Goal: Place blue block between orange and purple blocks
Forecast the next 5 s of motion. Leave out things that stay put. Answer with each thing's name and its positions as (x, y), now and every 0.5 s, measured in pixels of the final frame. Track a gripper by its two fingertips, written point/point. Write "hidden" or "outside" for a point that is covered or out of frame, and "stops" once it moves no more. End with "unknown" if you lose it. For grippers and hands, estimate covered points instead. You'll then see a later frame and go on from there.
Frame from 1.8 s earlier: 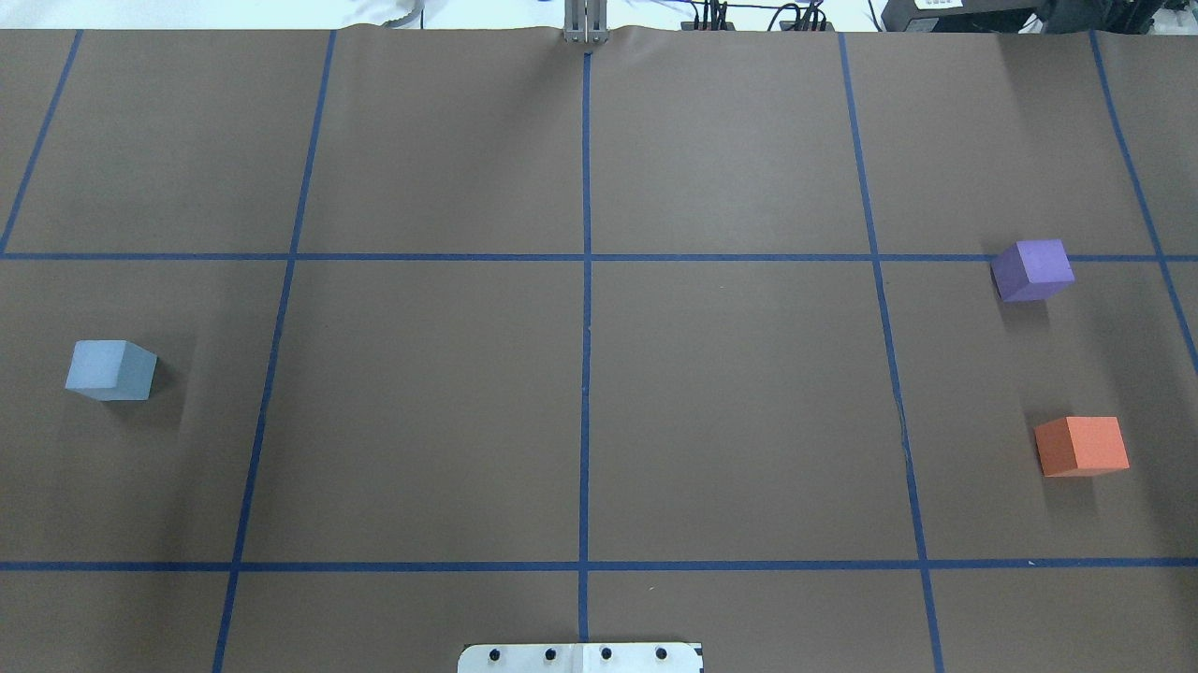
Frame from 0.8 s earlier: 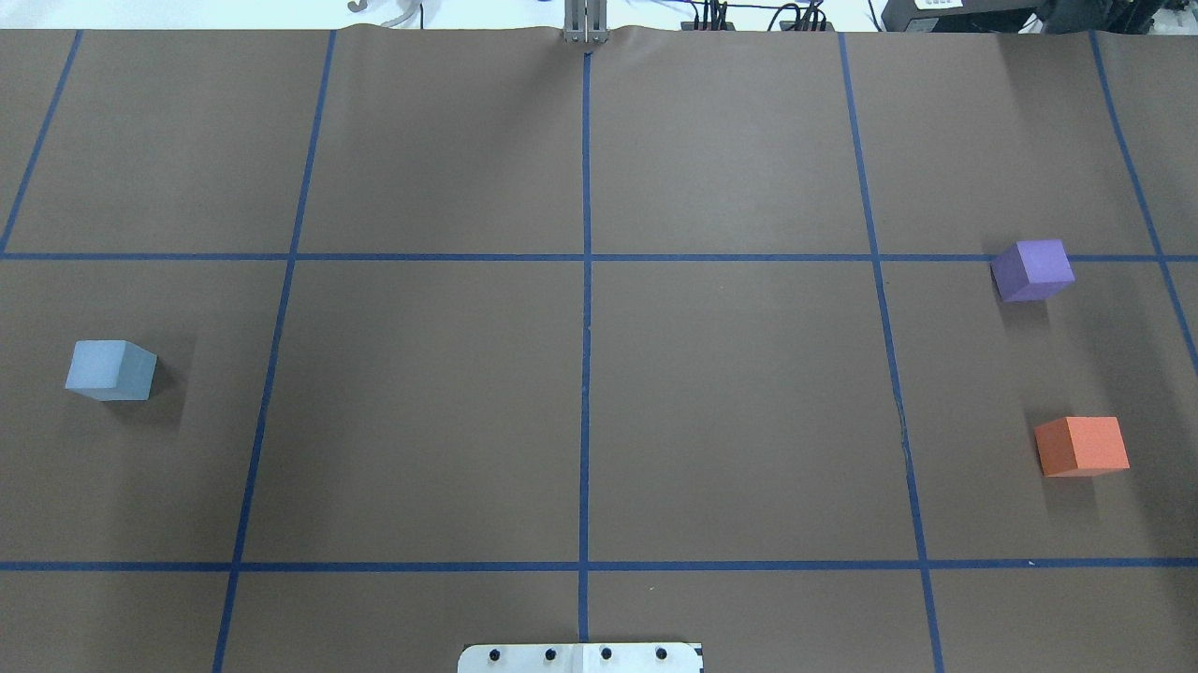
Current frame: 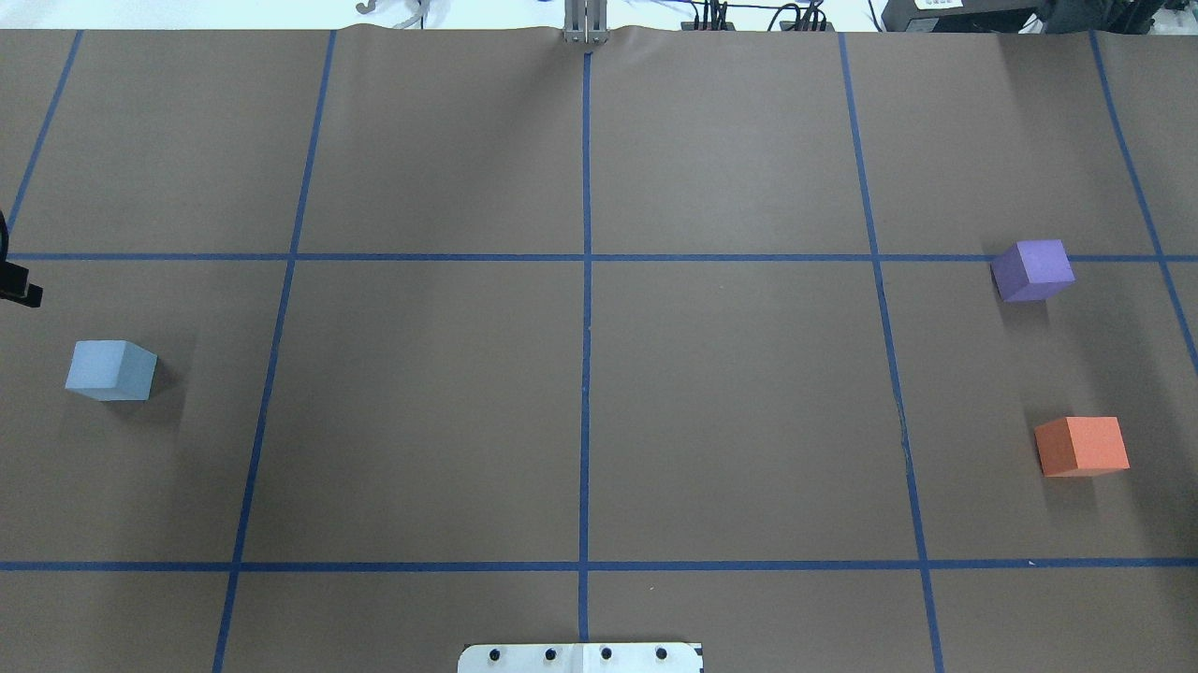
light blue block: (110, 370) (110, 370) (110, 370) (110, 370) (139, 359) (275, 319) (410, 311) (535, 319) (600, 324) stops
robot's left gripper: outside/(34, 298) (37, 335)/(109, 334) (56, 348)/(126, 347) (76, 374)/(144, 376) (116, 370)/(160, 369) (237, 312)/(285, 306) (486, 306)/(534, 299) (575, 312)/(620, 312) (580, 333)/(623, 336) (569, 324)/(627, 327) (563, 307)/(635, 306)
robot's right gripper: outside outside outside outside outside outside outside outside outside outside (1177, 225)/outside

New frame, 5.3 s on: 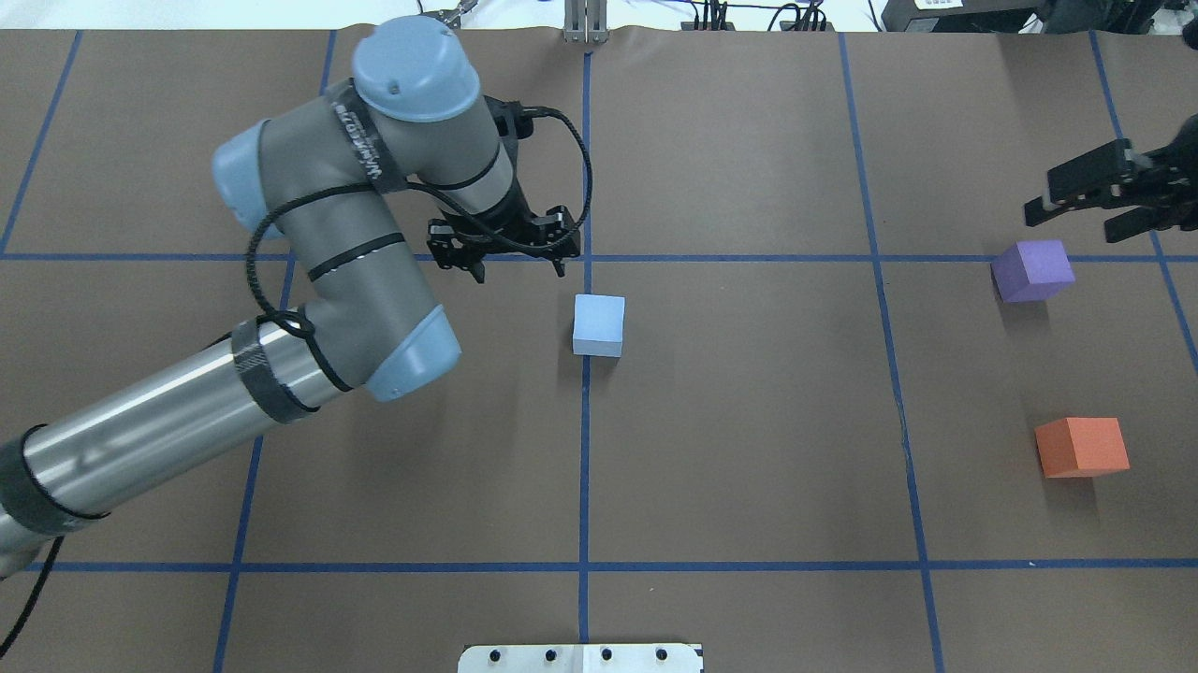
light blue block: (597, 325) (597, 325) (597, 325) (597, 325) (597, 325) (597, 325) (597, 325) (594, 327) (635, 319) (748, 302) (880, 299)
robot's left gripper: (483, 275)/(555, 270) (305, 244)/(377, 247) (153, 217)/(226, 225) (103, 208)/(177, 219) (97, 212)/(171, 223) (97, 213)/(171, 224) (96, 212)/(170, 224) (96, 213)/(170, 224) (95, 213)/(169, 224) stops
robot's right gripper: (1015, 218)/(1090, 232) (722, 247)/(815, 250) (585, 308)/(667, 307) (558, 323)/(631, 325) (558, 323)/(628, 324) (563, 326)/(632, 324) (565, 325)/(631, 323) (570, 324)/(617, 326) (576, 323)/(624, 327) (712, 283)/(767, 283) (842, 289)/(897, 288)

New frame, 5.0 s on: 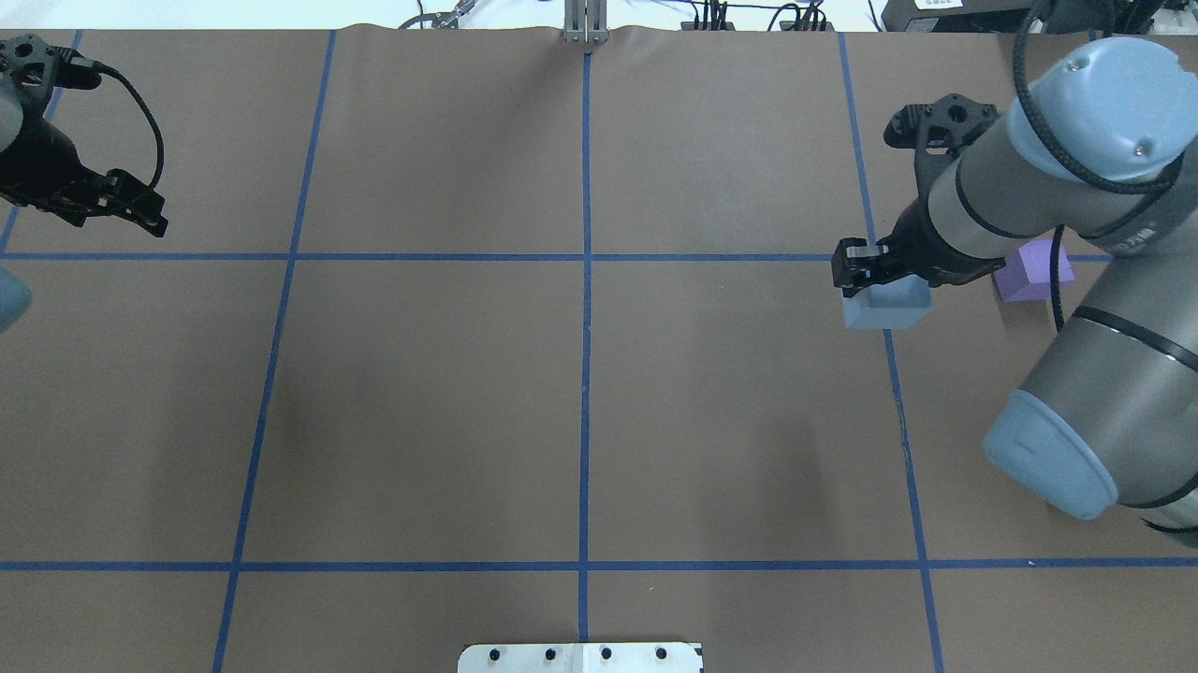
light blue block: (887, 299) (969, 300) (1051, 301) (1066, 320) (1061, 343) (1056, 358) stops
robot's left gripper: (87, 219)/(161, 230) (83, 220)/(158, 231) (84, 219)/(159, 230) (85, 220)/(160, 231) (85, 222)/(160, 232) (84, 223)/(159, 234) (84, 223)/(159, 234) (83, 221)/(158, 232) (50, 215)/(125, 228) outside outside
robot's right gripper: (848, 291)/(902, 290) (968, 296)/(1019, 292) (1026, 296)/(1074, 292) (1034, 318)/(1080, 315) (1023, 344)/(1068, 340) (1018, 358)/(1063, 354) (1016, 362)/(1069, 357) (1011, 350)/(1080, 343) (1110, 290)/(1186, 287) outside outside

